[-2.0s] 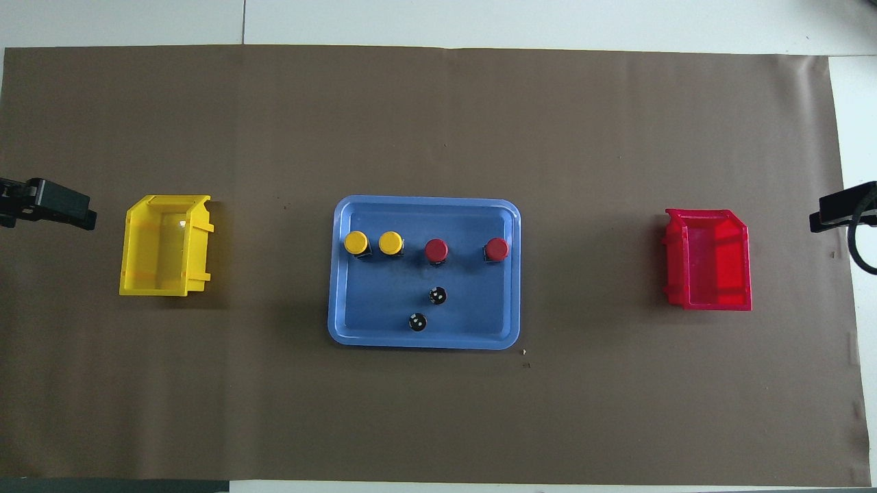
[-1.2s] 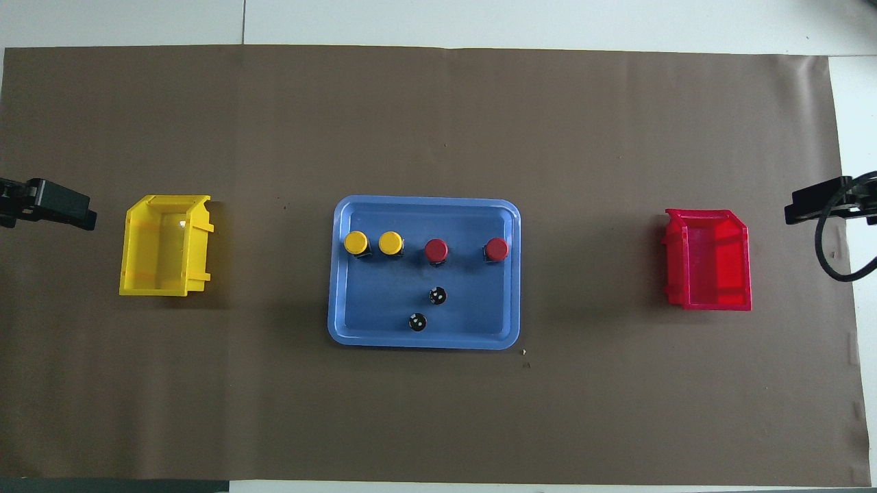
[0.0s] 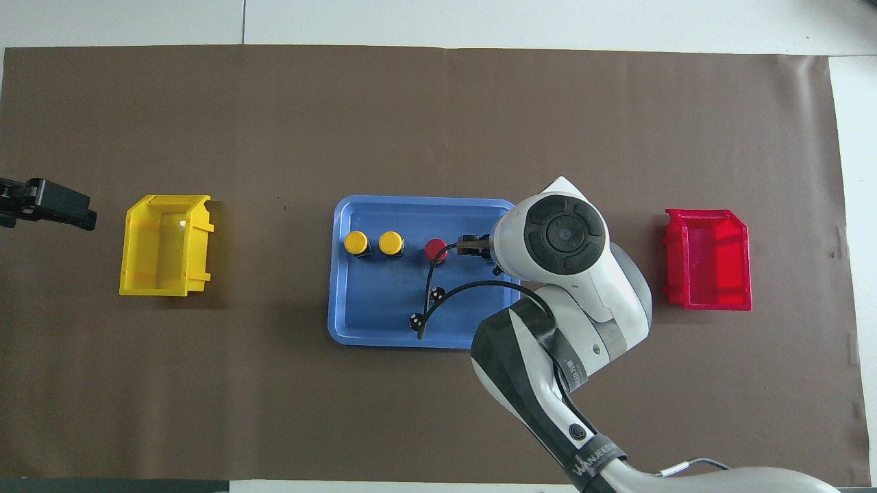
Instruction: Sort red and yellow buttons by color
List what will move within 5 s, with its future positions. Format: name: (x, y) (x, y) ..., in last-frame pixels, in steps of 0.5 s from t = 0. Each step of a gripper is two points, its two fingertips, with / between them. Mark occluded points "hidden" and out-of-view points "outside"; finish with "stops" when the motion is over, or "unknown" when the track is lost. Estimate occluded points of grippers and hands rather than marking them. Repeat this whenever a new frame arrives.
red button: hidden hidden hidden hidden (624, 219) (734, 246) (715, 268) (709, 278) stops
yellow button: (356, 244) (356, 244) (356, 244) (356, 244) (356, 244) (356, 244) (356, 244) (335, 240) (263, 225) (191, 211) (131, 215)
robot's left gripper: (86, 220)/(11, 219) (87, 221)/(11, 219) (91, 221)/(16, 218) (116, 196)/(43, 193) (307, 207)/(250, 212) (362, 230)/(324, 235) (370, 239)/(333, 244) (371, 238)/(338, 243) (364, 233)/(342, 237) (275, 204)/(249, 207) (135, 205)/(109, 205)
robot's right gripper: (529, 248)/(477, 246) (518, 251)/(480, 250) (514, 246)/(479, 246) (510, 245)/(488, 246) (724, 204)/(697, 208) (757, 235)/(734, 240) (738, 260)/(716, 264) (725, 272)/(703, 276) (753, 260)/(709, 269) (669, 198)/(604, 203) (467, 223)/(413, 219)

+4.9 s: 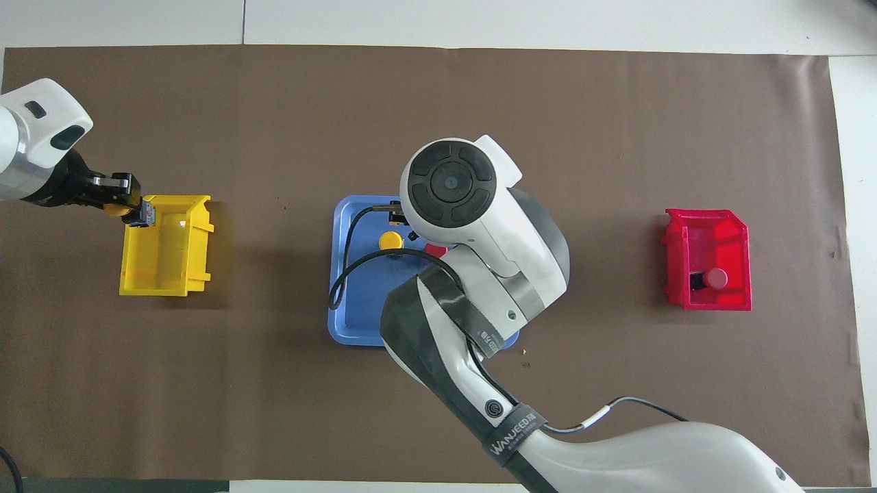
red button: (436, 251) hidden hidden hidden hidden (725, 209) (706, 236) (706, 247) stops
yellow button: (129, 211) (148, 238) (158, 258) stops
yellow button: (391, 244) (391, 244) (391, 244) (391, 244) (391, 244) (391, 244) (391, 244) (391, 244) (391, 244) (391, 244) (354, 225)
robot's left gripper: (135, 202)/(108, 202) (155, 234)/(132, 234) (169, 254)/(146, 253) (173, 253)/(142, 252) (145, 206)/(102, 204) (107, 169)/(28, 158) (334, 181)/(273, 178) (410, 216)/(360, 215) (416, 233)/(366, 231) (406, 240)/(375, 240) (390, 227)/(367, 229)
robot's right gripper: (474, 221)/(417, 217) (456, 240)/(408, 238) (459, 248)/(417, 246) (450, 249)/(428, 248) (603, 183)/(576, 185) (758, 199)/(733, 203) (727, 231)/(705, 236) (724, 240)/(702, 244) (748, 234)/(701, 244) outside/(812, 229) outside/(812, 224)

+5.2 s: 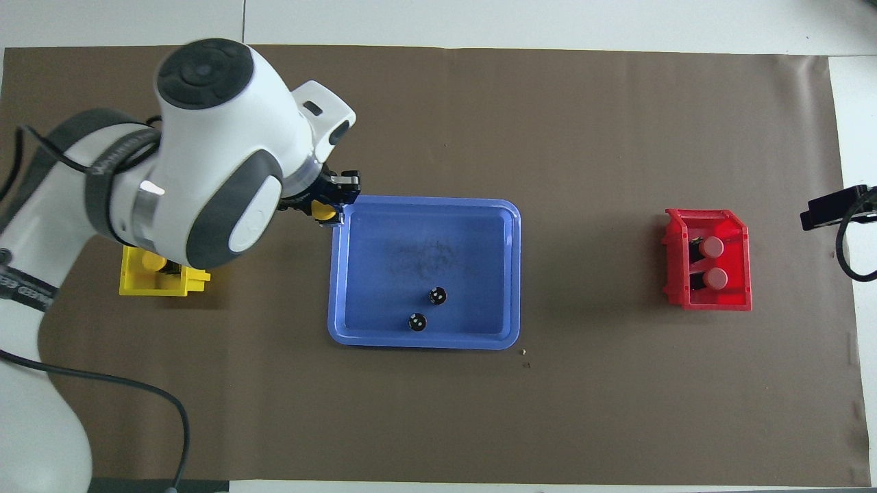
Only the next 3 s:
yellow button: (326, 211) (127, 195) (134, 207) (153, 217) stops
robot's left gripper: (333, 203)/(308, 206) (107, 184)/(81, 183) (134, 203)/(110, 200) (155, 214)/(133, 212) (167, 218)/(145, 216) (145, 191)/(103, 185) (117, 174)/(66, 168)

